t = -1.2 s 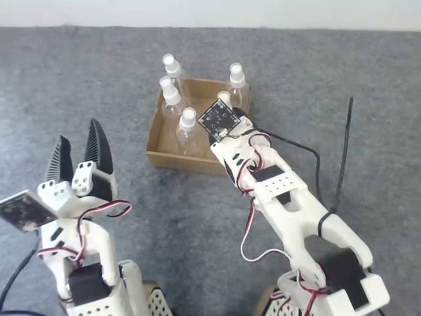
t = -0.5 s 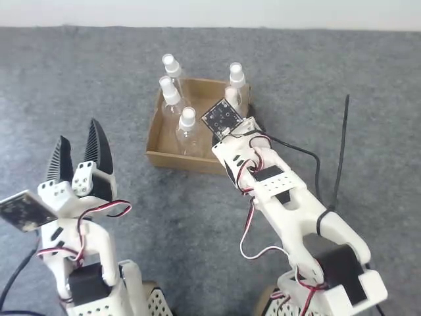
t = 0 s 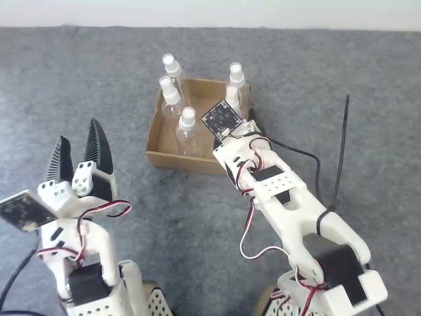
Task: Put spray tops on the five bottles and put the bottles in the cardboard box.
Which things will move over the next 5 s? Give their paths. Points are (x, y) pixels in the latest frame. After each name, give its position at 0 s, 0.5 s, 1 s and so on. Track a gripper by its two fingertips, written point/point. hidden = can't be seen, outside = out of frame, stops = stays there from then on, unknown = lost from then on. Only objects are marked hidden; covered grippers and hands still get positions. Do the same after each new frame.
left gripper: (62, 136)/(93, 118) (62, 136)/(93, 118) (62, 136)/(93, 118) (62, 136)/(93, 118) (66, 134)/(94, 120) (79, 131)/(98, 123) (93, 128)/(103, 126) (103, 127)/(107, 126) (109, 129)/(114, 129) (125, 141)/(129, 141) (139, 164)/(142, 164)
right gripper: (214, 126)/(247, 107) (218, 128)/(249, 110) (220, 132)/(241, 119) (225, 133)/(240, 122) (231, 134)/(243, 125) (236, 136)/(247, 130) (240, 134)/(248, 130) (242, 132)/(250, 129) (252, 133)/(259, 130) (264, 141)/(272, 139) (270, 168)/(278, 166)

